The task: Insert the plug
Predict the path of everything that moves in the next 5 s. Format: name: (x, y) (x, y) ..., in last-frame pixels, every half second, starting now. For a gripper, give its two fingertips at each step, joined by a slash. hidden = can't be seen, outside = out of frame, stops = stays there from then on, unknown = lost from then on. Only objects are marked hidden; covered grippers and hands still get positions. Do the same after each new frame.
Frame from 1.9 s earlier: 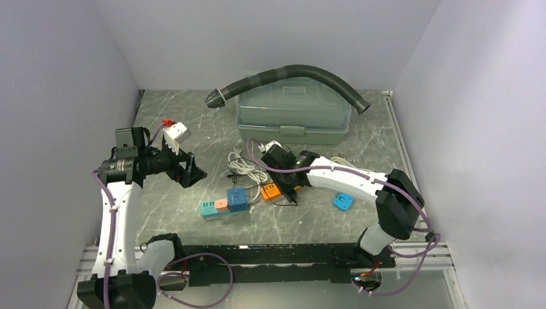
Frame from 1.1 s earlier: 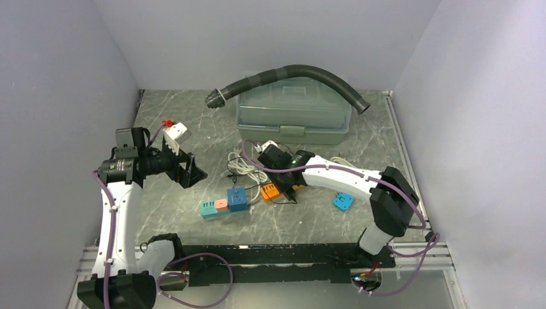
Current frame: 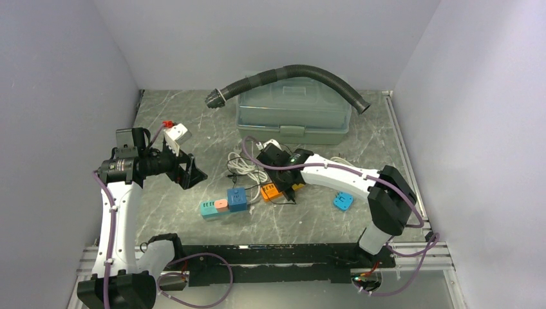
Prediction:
black power adapter: (287, 189) (285, 187) (270, 186) (237, 185) (224, 186) (222, 186) (222, 185) (226, 185) (257, 192) (292, 200) (292, 196)
robot's left gripper: (192, 160)/(207, 176) (192, 160)/(207, 176) (201, 160)/(210, 183) (213, 168)/(214, 193) (217, 177)/(217, 196) (218, 185)/(217, 194) (218, 182)/(217, 192) (217, 183)/(217, 192) (215, 176)/(217, 201) stops
robot's right gripper: (282, 186)/(288, 182) (282, 186)/(288, 182) (269, 176)/(275, 171) (235, 188)/(238, 181) (217, 188)/(219, 181) (217, 197)/(221, 175) (230, 200)/(233, 174) (223, 192)/(223, 187) (262, 194)/(267, 188) (294, 204)/(300, 200) (290, 200)/(296, 197)

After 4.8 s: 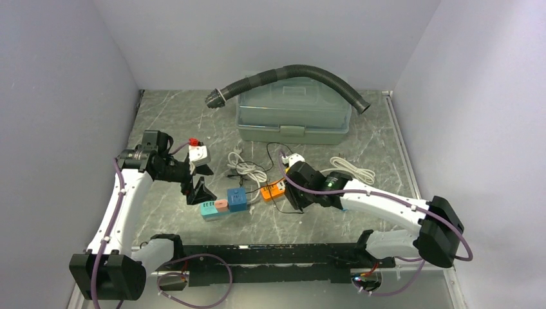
black power adapter: (293, 197) (291, 195) (289, 194) (288, 193) (288, 192) stops
robot's right gripper: (293, 201)/(300, 198) (288, 198)/(294, 194) (287, 197)/(294, 193) (287, 195)/(294, 192) (287, 195)/(293, 191) (286, 193)/(293, 190) (287, 193)/(294, 189) (287, 194)/(293, 190) (287, 197)/(293, 193) (284, 198)/(294, 191) (275, 190)/(296, 177)

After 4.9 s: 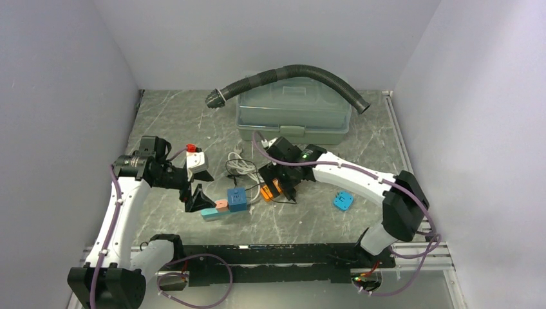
light blue plug: (343, 201) (343, 201) (343, 201) (339, 200) (328, 193) (305, 178) (273, 172) (237, 173) (223, 179) (218, 186) (226, 182)
robot's left gripper: (214, 180)/(216, 204) (213, 174)/(216, 199) (212, 173)/(215, 199) (212, 174)/(215, 199) (212, 173)/(215, 198) (213, 166)/(216, 193) (221, 145)/(220, 175) (220, 160)/(215, 184) (220, 165)/(215, 185) (217, 181)/(216, 185) (223, 173)/(223, 176)
robot's right gripper: (274, 193)/(295, 180) (313, 194)/(338, 193) (325, 197)/(348, 207) (329, 195)/(347, 204) (322, 193)/(335, 197) (302, 177)/(314, 175) (260, 176)/(270, 168) (235, 185)/(241, 175) (224, 192)/(230, 181) (221, 195)/(226, 185) (240, 176)/(248, 167)

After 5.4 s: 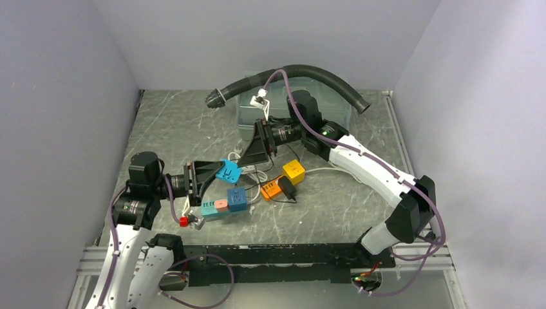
light blue plug: (229, 172) (227, 165) (227, 161) (235, 160) (232, 160) (225, 160) (224, 162) (224, 166) (225, 172) stops
robot's left gripper: (224, 165)/(224, 167) (223, 159)/(223, 161) (221, 150)/(219, 165) (209, 140)/(215, 173) (223, 153)/(228, 173) (225, 158)/(228, 175) (226, 170)/(226, 173) (222, 165)/(224, 183) (220, 170)/(221, 176) stops
robot's right gripper: (238, 163)/(241, 159) (229, 164)/(231, 163) (229, 162)/(230, 162) (242, 152)/(244, 150) (238, 161)/(239, 159) (228, 157)/(229, 154) (228, 159)/(229, 156) (230, 163)/(231, 160) (231, 172)/(231, 169) (226, 185)/(226, 166) (224, 189)/(224, 185)

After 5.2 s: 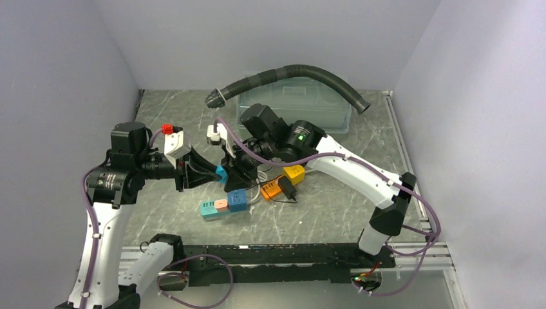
black power adapter: (287, 188) (287, 188) (287, 188) (287, 188) (287, 188) (284, 190) (269, 199) (264, 203) stops
light blue plug: (224, 174) (224, 174) (224, 172) hidden hidden hidden hidden hidden hidden (267, 164) (271, 167)
orange and yellow power strip: (282, 181) (282, 181) (282, 181) (282, 181) (282, 181) (281, 183) (267, 192) (262, 196) stops
teal and blue power strip: (224, 205) (224, 205) (224, 205) (224, 205) (224, 205) (221, 205) (207, 201) (202, 199) (204, 200) (205, 200) hidden
robot's left gripper: (220, 171)/(221, 176) (220, 172)/(221, 177) (221, 161)/(224, 187) (232, 179)/(234, 200) (240, 180)/(242, 201) (235, 186)/(235, 203) (213, 184)/(215, 201) (207, 157)/(214, 180) (240, 186)/(239, 211) (251, 187)/(249, 212) (247, 184)/(246, 208)
robot's right gripper: (225, 189)/(226, 181) (227, 185)/(228, 174) (233, 175)/(234, 171) (288, 141)/(292, 139) (301, 154)/(305, 152) (301, 164)/(305, 162) (288, 183)/(291, 182) (291, 164)/(295, 162) (271, 161)/(273, 158) (268, 167)/(271, 164) (272, 179)/(274, 176)

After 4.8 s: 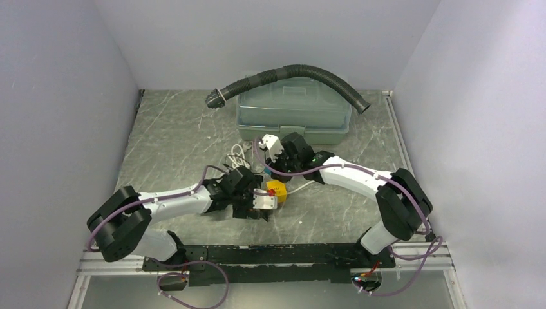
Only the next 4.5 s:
black power adapter: (264, 208) (261, 203) (259, 197) stops
light blue plug: (270, 170) (273, 162) (275, 154) (274, 161) (272, 170) (271, 176) stops
robot's left gripper: (250, 185)/(249, 209) (240, 177)/(240, 201) (239, 170)/(241, 194) (238, 171)/(242, 197) (230, 170)/(241, 193) (225, 175)/(238, 196) stops
robot's right gripper: (272, 176)/(274, 173) (274, 185)/(276, 182) (278, 162)/(281, 160) (280, 163)/(281, 159) (278, 177)/(279, 174) (277, 182)/(278, 178) stops

